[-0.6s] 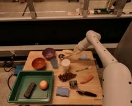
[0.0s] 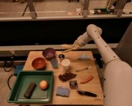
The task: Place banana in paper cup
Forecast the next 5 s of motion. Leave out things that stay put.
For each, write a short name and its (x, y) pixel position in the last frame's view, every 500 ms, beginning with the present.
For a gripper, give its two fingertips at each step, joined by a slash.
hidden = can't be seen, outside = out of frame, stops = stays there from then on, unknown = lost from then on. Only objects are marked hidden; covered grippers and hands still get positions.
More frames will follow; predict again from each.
robot's right gripper: (73, 49)/(73, 49) (71, 45)/(71, 44) (71, 43)/(71, 42) (71, 48)/(71, 47) (70, 50)/(70, 50) (70, 54)/(70, 53) (70, 56)/(70, 55) (70, 57)/(70, 56) (70, 58)/(70, 57) stops

